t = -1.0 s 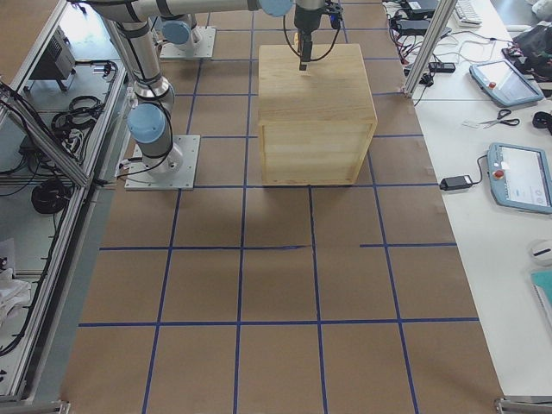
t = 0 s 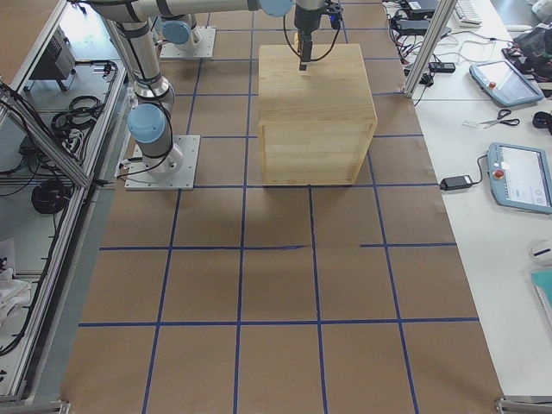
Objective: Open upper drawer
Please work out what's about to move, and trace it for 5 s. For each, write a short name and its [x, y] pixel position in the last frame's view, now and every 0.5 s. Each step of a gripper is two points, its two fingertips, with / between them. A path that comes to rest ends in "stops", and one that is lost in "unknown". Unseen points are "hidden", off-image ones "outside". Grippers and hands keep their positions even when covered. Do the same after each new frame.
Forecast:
right gripper: outside outside outside outside [310, 55]/[310, 49] [310, 56]/[310, 51] [309, 57]/[309, 52] [309, 55]/[309, 50] [309, 51]/[309, 47] [308, 44]/[308, 41] [307, 36]/[307, 33]

